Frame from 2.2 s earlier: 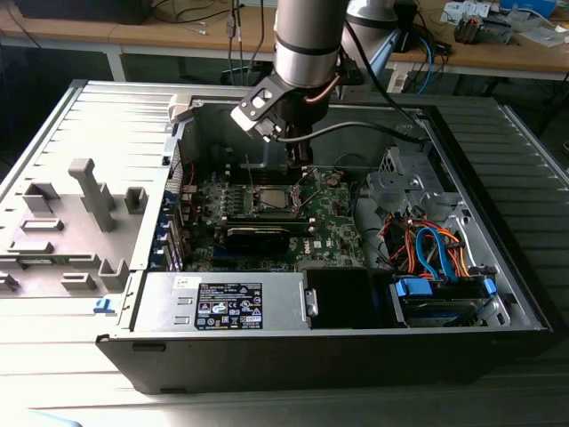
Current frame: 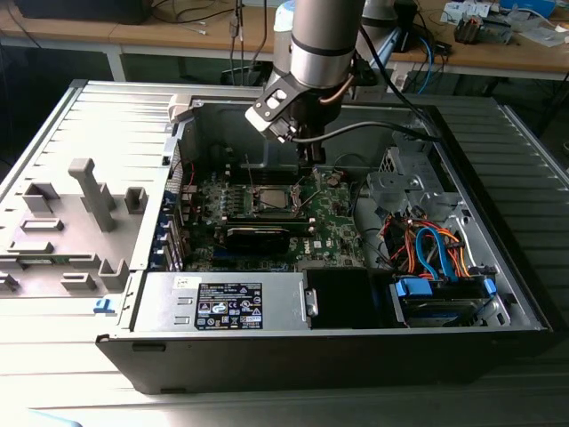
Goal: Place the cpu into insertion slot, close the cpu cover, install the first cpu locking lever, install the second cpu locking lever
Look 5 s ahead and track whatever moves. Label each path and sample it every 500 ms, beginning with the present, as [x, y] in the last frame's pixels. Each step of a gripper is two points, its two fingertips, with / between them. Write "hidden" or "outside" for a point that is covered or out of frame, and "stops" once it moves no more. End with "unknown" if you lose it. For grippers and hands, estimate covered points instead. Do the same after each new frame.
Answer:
gripper: [304, 174]/[303, 173] [305, 174]/[305, 173] [307, 174]/[307, 173] [308, 174]/[308, 173] [311, 174]/[311, 173] [313, 174]/[313, 174] [315, 174]/[315, 174] [316, 174]/[316, 174] stops

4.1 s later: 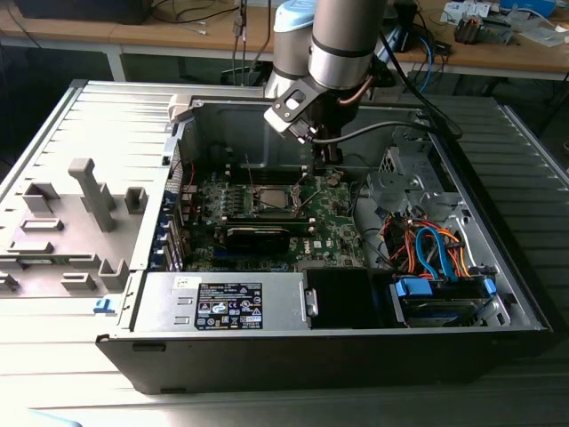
gripper: [318, 174]/[318, 174] [319, 174]/[319, 174] [320, 174]/[320, 174] [322, 174]/[322, 174] [323, 174]/[323, 174] [325, 174]/[325, 174] [330, 174]/[329, 174] stops

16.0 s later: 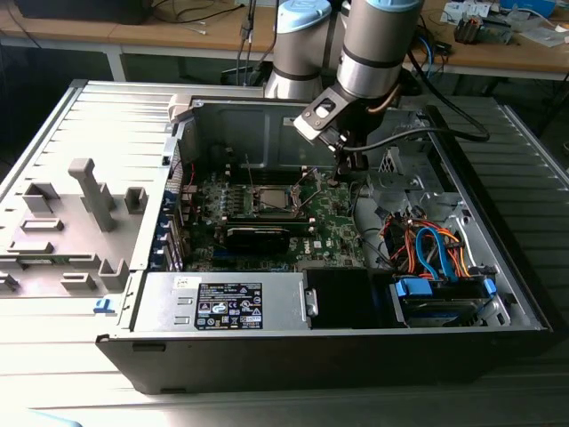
metal CPU socket cover: [308, 189] [308, 189] [308, 189] [308, 189] [306, 189] [305, 188] [304, 188] [301, 187] [298, 186] [295, 185] [293, 185]
gripper: [339, 179]/[339, 178] [339, 179]/[339, 179] [338, 179]/[338, 179] [338, 180]/[338, 179] [336, 180]/[336, 180] [332, 180]/[332, 180] [327, 180]/[327, 180] [321, 180]/[321, 180] [316, 181]/[316, 180] [312, 181]/[312, 181] [310, 181]/[310, 181]

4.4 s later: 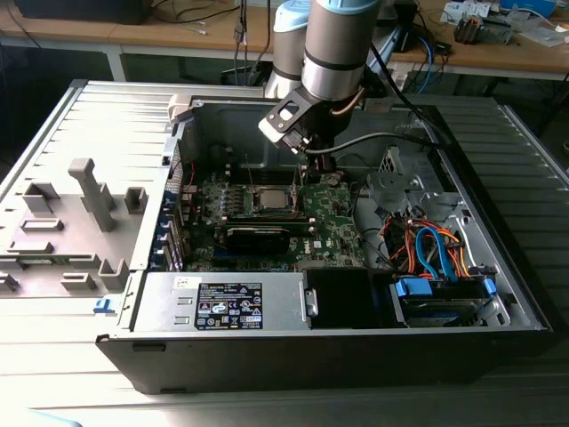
metal CPU socket cover: [295, 185] [294, 185] [289, 187] [281, 193] [275, 197] stops
gripper: [313, 181]/[312, 180] [310, 181]/[310, 181] [308, 181]/[308, 181] [308, 181]/[308, 181] [307, 181]/[307, 181] [307, 181]/[307, 181] [306, 181]/[306, 181] [305, 181]/[305, 181] [305, 182]/[305, 181] stops

